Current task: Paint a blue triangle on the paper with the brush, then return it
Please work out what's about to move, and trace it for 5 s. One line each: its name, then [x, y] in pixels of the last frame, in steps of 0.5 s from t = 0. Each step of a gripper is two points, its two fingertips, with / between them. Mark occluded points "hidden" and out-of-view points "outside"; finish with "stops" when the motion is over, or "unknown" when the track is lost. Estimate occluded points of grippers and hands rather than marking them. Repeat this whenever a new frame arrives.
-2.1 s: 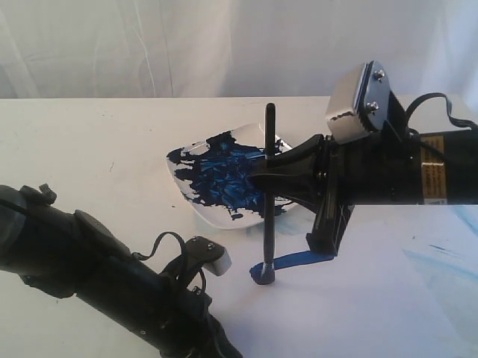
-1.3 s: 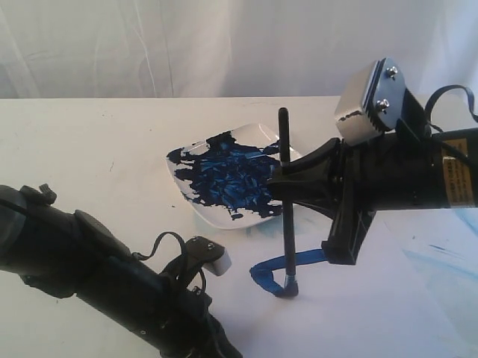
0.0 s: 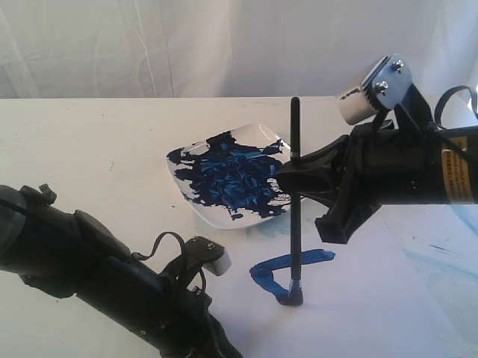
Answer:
black paintbrush: [296, 203] [304, 194] [327, 163] [350, 154] [340, 182] [332, 192] [334, 189] [342, 187] [351, 186] [363, 174] [366, 154]
robot's right gripper: [274, 181]/[280, 174] [278, 176]/[283, 170] [294, 160]/[300, 153] [378, 93]/[388, 89] [332, 141]/[341, 137] [316, 151]/[324, 148] [321, 151]/[329, 148] [331, 148]/[339, 145] [343, 149]/[351, 146] [354, 136]/[362, 133] [360, 117]/[370, 115]

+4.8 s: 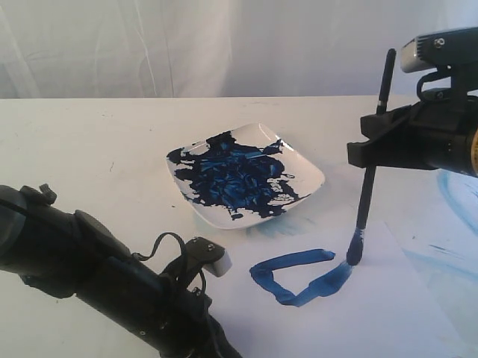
black paintbrush: [373, 158] [355, 147] [331, 143] [329, 145] [335, 148] [339, 150] [347, 156] [362, 159] [383, 143] [373, 151] [377, 160]
robot's right gripper: [360, 125]/[369, 122] [343, 114]/[352, 112] [312, 111]/[320, 108] [318, 115]/[326, 112] [322, 118]/[330, 115] [327, 119]/[335, 116] [331, 124]/[339, 121] [352, 128]/[361, 125] [372, 116]/[382, 113] [361, 116]/[371, 114] [364, 128]/[373, 126]

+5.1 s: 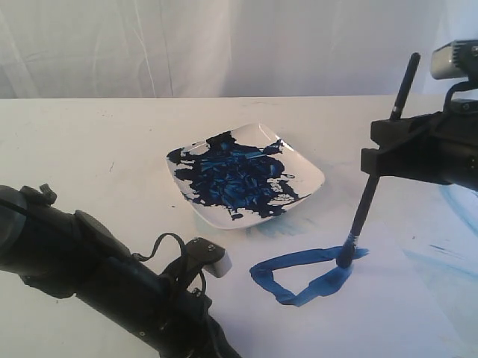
black paintbrush: [379, 161] [382, 160] [383, 173] [384, 176] [383, 170] [381, 163] [380, 155] [373, 155] [365, 157] [357, 167] [356, 156]
robot's right gripper: [369, 128]/[378, 127] [374, 126]/[384, 124] [373, 137]/[383, 136] [376, 141]/[386, 140] [369, 135]/[379, 133] [369, 125]/[379, 123] [370, 118]/[379, 115] [348, 126]/[357, 123] [353, 126]/[361, 123] [345, 136]/[353, 135] [338, 132]/[347, 131]

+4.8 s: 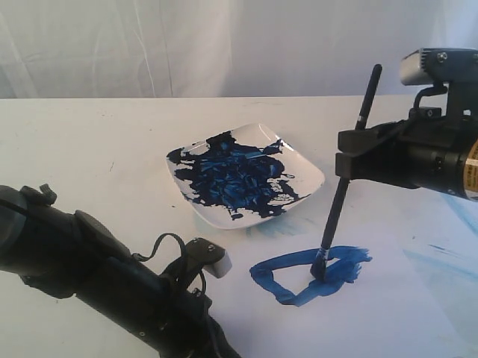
black paintbrush: [347, 172] [369, 131] [405, 103] [373, 78] [284, 73] [284, 110] [280, 137] [272, 151] [275, 152] stops
robot's left gripper: [249, 339]/[251, 341] [249, 339]/[251, 341] [255, 289]/[257, 291] [144, 147]/[146, 149] outside outside outside stops
robot's right gripper: [336, 139]/[345, 137] [360, 97]/[369, 95] [440, 36]/[450, 37] outside outside [335, 49]/[337, 56] [325, 107]/[327, 113] [311, 121]/[313, 127] [309, 114]/[316, 134] [304, 108]/[314, 133] [329, 77]/[329, 77]

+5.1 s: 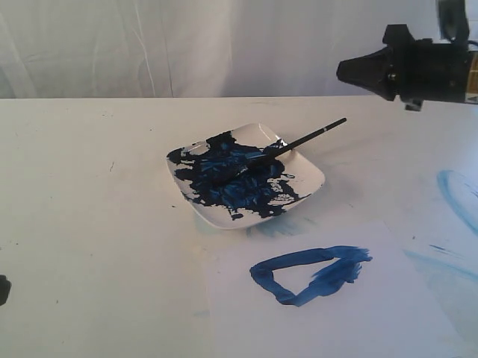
robot's right gripper: [337, 71]/[337, 71] outside outside outside outside outside outside outside outside stops

